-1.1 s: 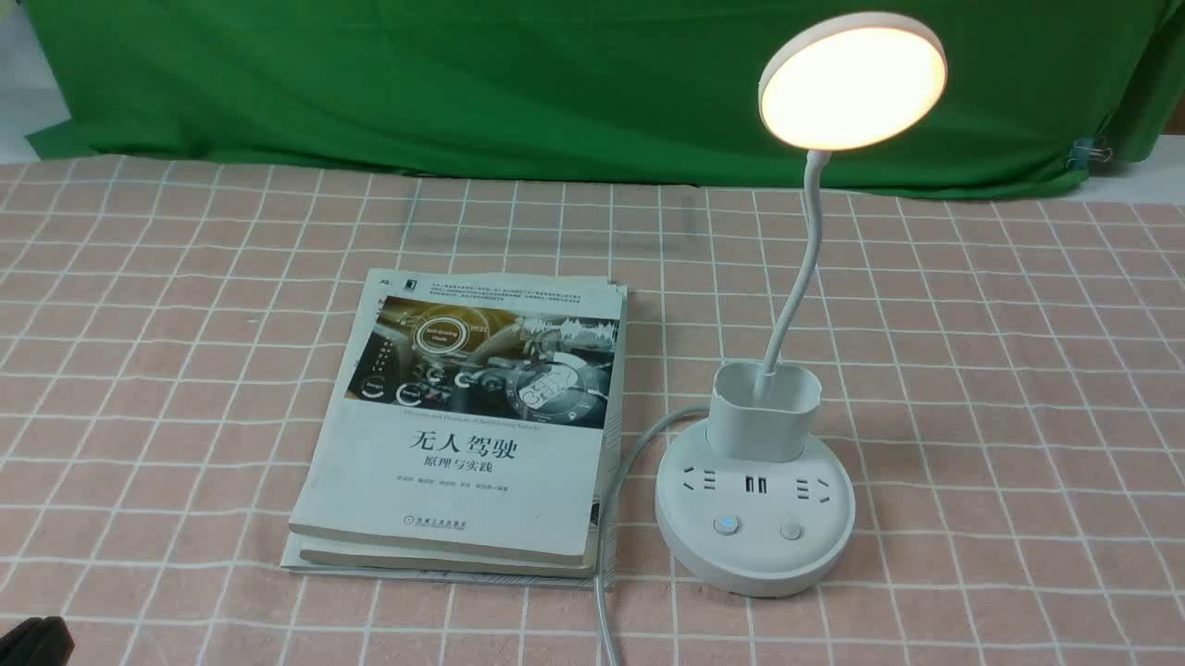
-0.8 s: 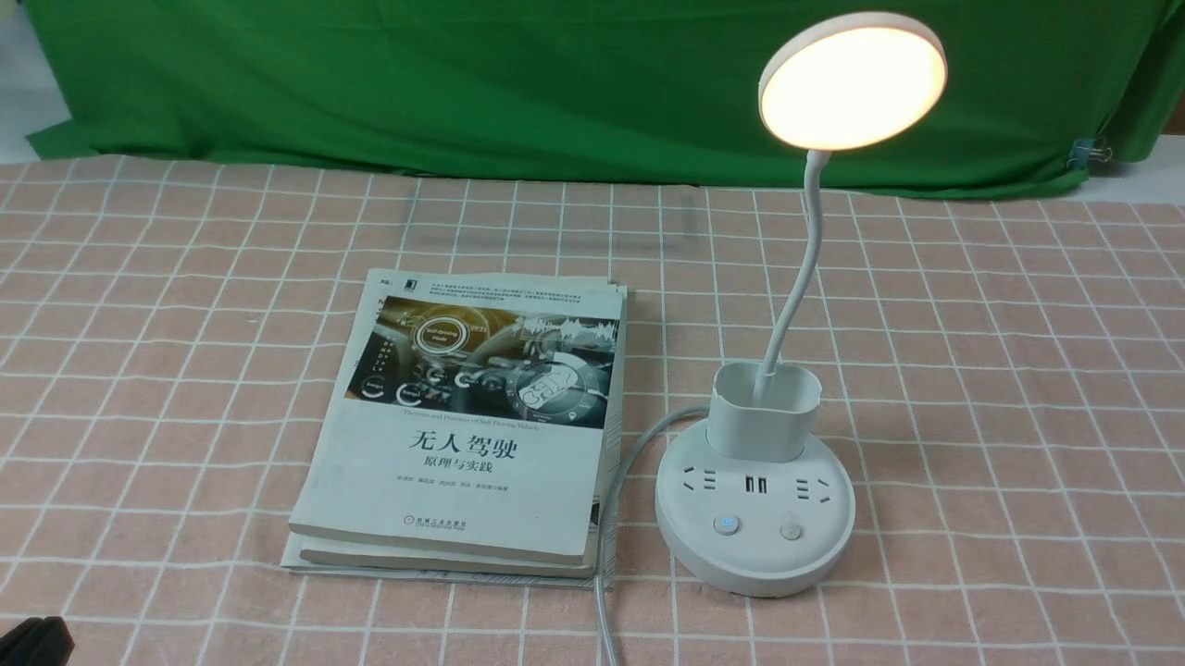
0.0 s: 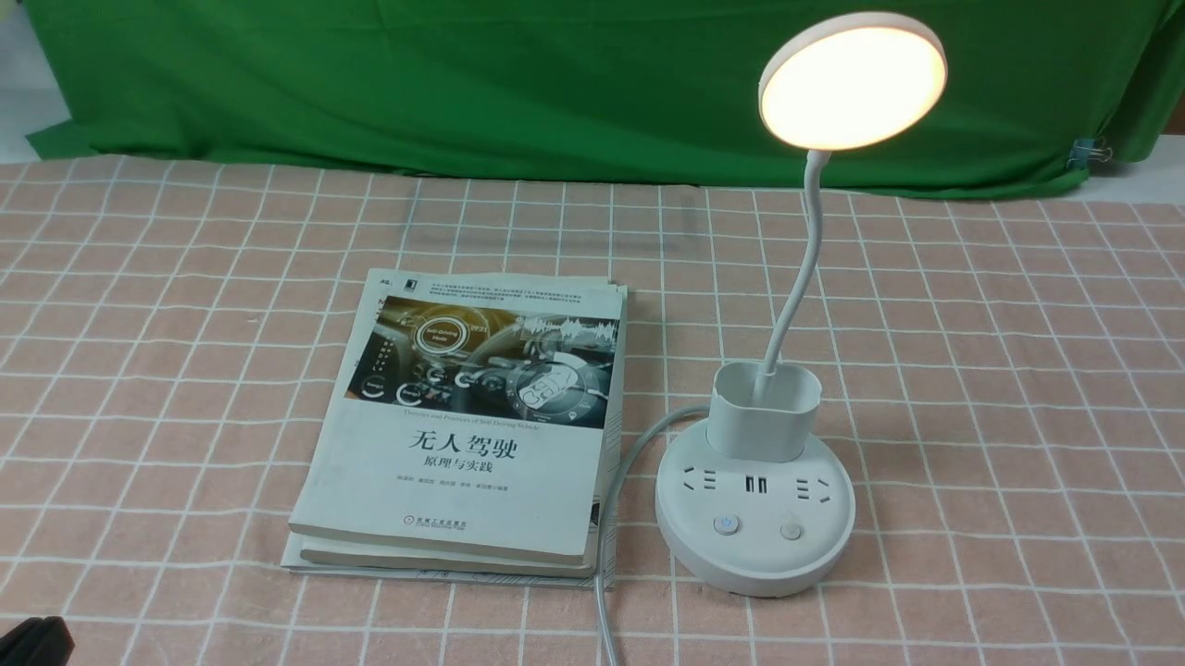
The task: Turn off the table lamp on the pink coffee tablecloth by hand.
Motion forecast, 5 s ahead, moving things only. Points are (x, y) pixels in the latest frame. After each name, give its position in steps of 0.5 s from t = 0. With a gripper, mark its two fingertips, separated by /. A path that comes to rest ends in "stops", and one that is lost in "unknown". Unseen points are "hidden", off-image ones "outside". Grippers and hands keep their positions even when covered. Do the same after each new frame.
robot's right gripper: outside outside outside (1146, 549)/(1153, 550) (830, 479)/(836, 477) (764, 459)/(769, 458) (758, 484)/(763, 483) (757, 451)/(763, 449) (756, 479)/(762, 478) (758, 449)/(765, 448) (753, 487)/(759, 485)

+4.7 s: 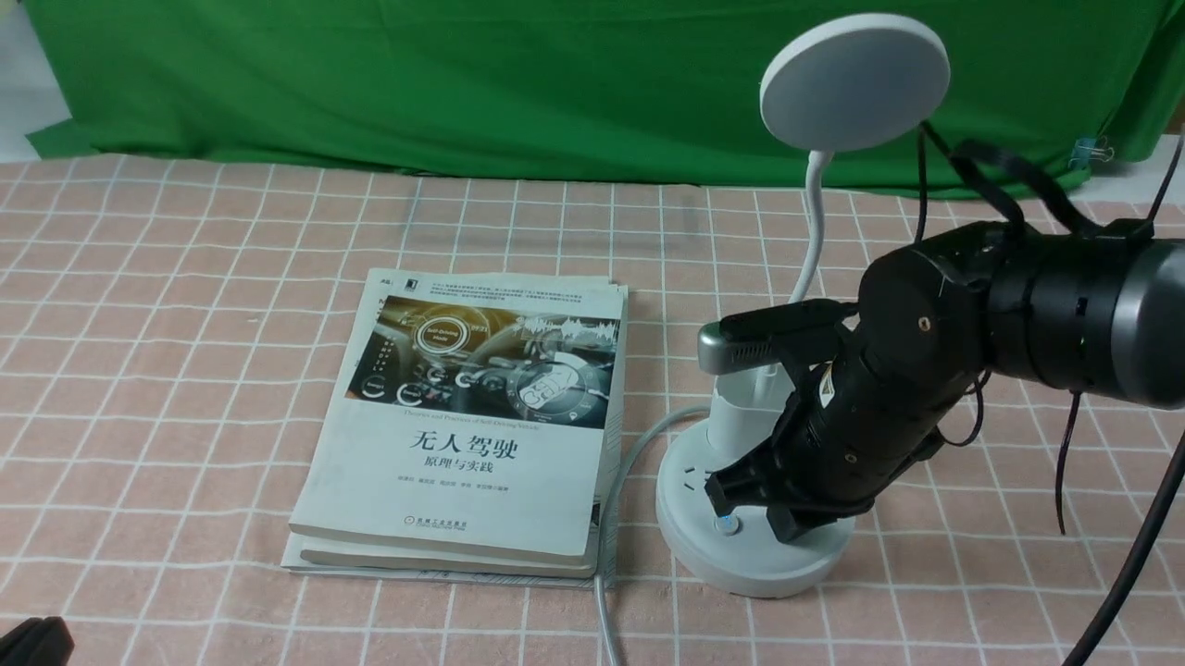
robot's right gripper: (752, 490)/(758, 489) (771, 447)/(777, 446) (910, 540)/(917, 538) (955, 458)/(960, 456) outside outside outside outside stops

